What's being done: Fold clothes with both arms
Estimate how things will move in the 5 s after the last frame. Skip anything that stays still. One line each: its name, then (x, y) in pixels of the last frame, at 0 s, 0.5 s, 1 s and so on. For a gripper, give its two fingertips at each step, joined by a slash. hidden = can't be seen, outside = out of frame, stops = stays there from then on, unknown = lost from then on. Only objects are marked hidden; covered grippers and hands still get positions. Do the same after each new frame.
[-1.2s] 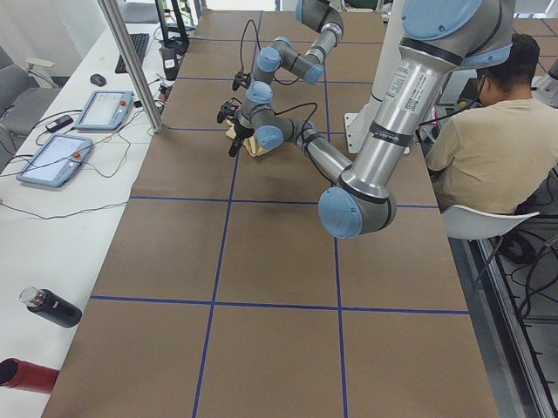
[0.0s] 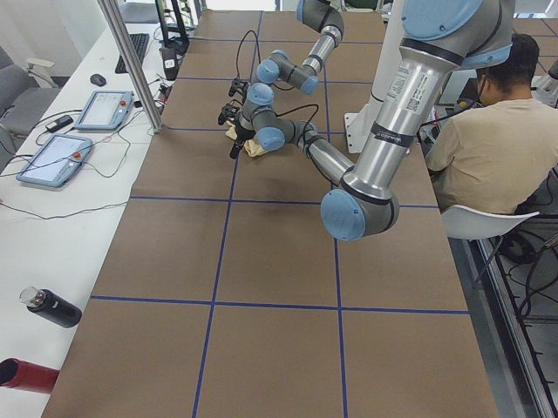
robot's left gripper: (233, 158)/(241, 142) (236, 159)/(244, 143) (240, 159)/(248, 142) (237, 176)/(250, 160) (216, 217)/(235, 201) (222, 272)/(238, 247) (233, 295)/(246, 266) (253, 306)/(263, 276) (256, 308)/(266, 277) (258, 311)/(268, 280) (259, 312)/(268, 281)
robot's right gripper: (240, 122)/(240, 120) (211, 108)/(211, 108) (219, 95)/(222, 90) (241, 53)/(243, 42) (264, 12)/(261, 2) (283, 3)/outside (285, 5)/outside stops

